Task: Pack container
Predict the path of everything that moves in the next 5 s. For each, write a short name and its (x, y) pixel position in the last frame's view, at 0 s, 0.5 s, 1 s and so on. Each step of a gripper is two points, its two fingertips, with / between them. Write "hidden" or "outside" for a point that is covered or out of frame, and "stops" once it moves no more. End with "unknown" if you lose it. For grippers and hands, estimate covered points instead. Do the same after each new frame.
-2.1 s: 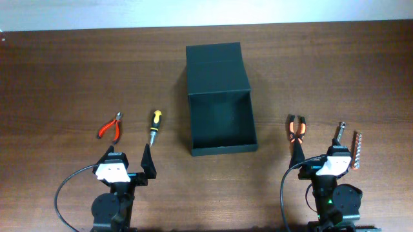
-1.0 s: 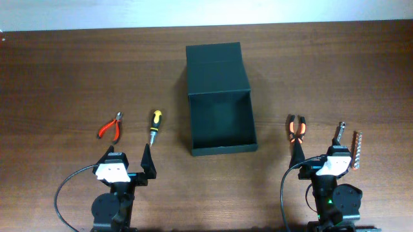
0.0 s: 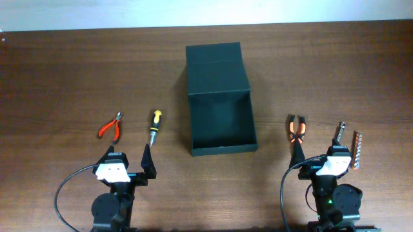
robot's left gripper: (113, 147)/(147, 145) (113, 147)/(147, 145) (110, 147)/(143, 144) (103, 143)/(139, 139) (106, 117)/(142, 113) (113, 127)/(147, 124) (113, 125)/(147, 124) stops
robot's right gripper: (298, 140)/(332, 139) (299, 140)/(332, 140) (298, 139)/(332, 139) (307, 127)/(345, 128) (301, 116)/(338, 117) (305, 111)/(340, 114) (290, 131)/(319, 134) (293, 124)/(321, 130) (302, 127)/(330, 136) (296, 130)/(324, 136) (294, 128)/(321, 133)

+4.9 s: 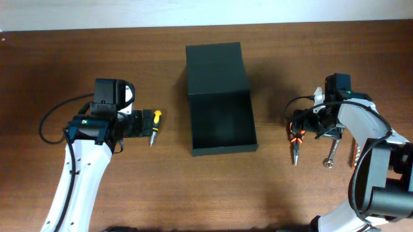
orange and black needle-nose pliers: (297, 137) (297, 137) (297, 137) (297, 137) (297, 137) (298, 140) (297, 135) (292, 115) (278, 101) (234, 119) (225, 122)
robot's left gripper: (113, 123)/(147, 122) (113, 123)/(147, 122) (113, 123)/(147, 122) (113, 123)/(147, 122) (113, 123)/(147, 122) (113, 123)/(147, 122) (113, 121)/(147, 120) (113, 120)/(147, 118) (88, 118)/(125, 112) stops
robot's right gripper: (293, 129)/(321, 134) (293, 128)/(320, 133) (299, 126)/(326, 135) (299, 128)/(325, 136) (299, 130)/(326, 137) (306, 134)/(319, 137) (308, 135)/(309, 135) (305, 130)/(305, 130) (272, 82)/(273, 81) (221, 105)/(221, 105) (214, 112)/(214, 112)

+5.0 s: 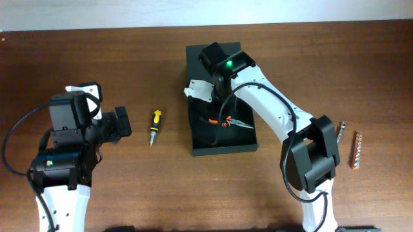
orange and black needle-nose pliers: (225, 122) (221, 135) stops
silver wrench: (335, 145) (335, 145) hidden (335, 145) (335, 145) (335, 145) (335, 145) (335, 145) (335, 145) (334, 145) (327, 134)
robot's right gripper: (214, 112)/(214, 112) (211, 126)/(216, 109) (277, 57)/(305, 50) (365, 109)/(408, 125) (339, 131)/(371, 146) (333, 131)/(362, 144) (325, 134)/(353, 146) (321, 136)/(348, 148) (330, 140)/(340, 144) (334, 141)/(335, 141) (327, 140)/(328, 140)

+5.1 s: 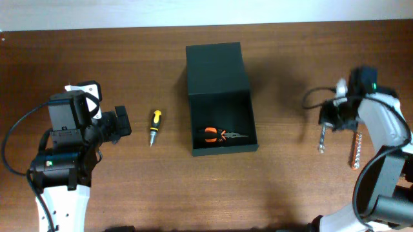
silver wrench: (324, 130) (274, 121) (227, 114) (227, 120) (226, 124) (225, 128) stops
robot's right gripper: (323, 123)/(324, 123) (225, 104)/(225, 104) (223, 114)/(223, 114) (222, 120)/(222, 119) (220, 135)/(223, 120) (243, 86)/(267, 68) (370, 94)/(406, 109) (370, 140)/(403, 161) (354, 144)/(382, 159) (353, 140)/(382, 148) (346, 146)/(373, 153)

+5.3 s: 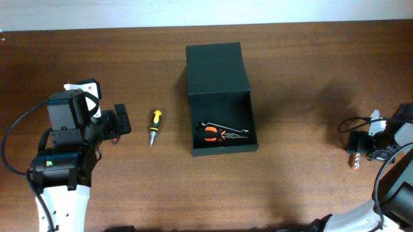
orange socket rail: (357, 151) (358, 150) (357, 132) (281, 102) (228, 97) (228, 127) (232, 143) stops
robot's left gripper: (85, 116)/(123, 110) (85, 116)/(123, 110) (85, 116)/(123, 110) (85, 116)/(123, 110) (85, 117)/(123, 110) (85, 117)/(123, 110) (85, 117)/(123, 110) (92, 113)/(131, 112) (127, 112)/(160, 117) (138, 117)/(167, 121) (143, 129)/(170, 133)
robot's right gripper: (346, 149)/(371, 155) (356, 151)/(362, 152) (353, 137)/(355, 138) (278, 61)/(279, 60) (224, 99)/(224, 99) (231, 130)/(231, 129) (227, 146)/(235, 122) (276, 52)/(314, 32) (385, 70)/outside (356, 111)/(388, 126) (354, 113)/(385, 127)

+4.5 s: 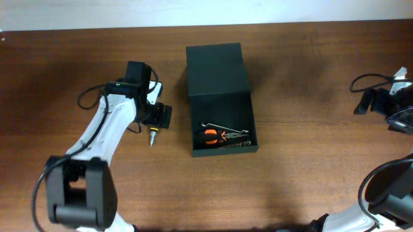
yellow and black screwdriver: (155, 126) (155, 126) (155, 126) (155, 126) (186, 84) (225, 104) (231, 119) hidden (225, 107) stops
robot's left gripper: (138, 117)/(167, 121) (143, 129)/(170, 133) (150, 129)/(162, 131) (154, 130)/(159, 131) (173, 81)/(178, 83) (239, 97)/(240, 103) (230, 124)/(231, 129) (227, 117)/(230, 137) (202, 78)/(219, 105) (107, 61)/(143, 75) (72, 114)/(114, 120)

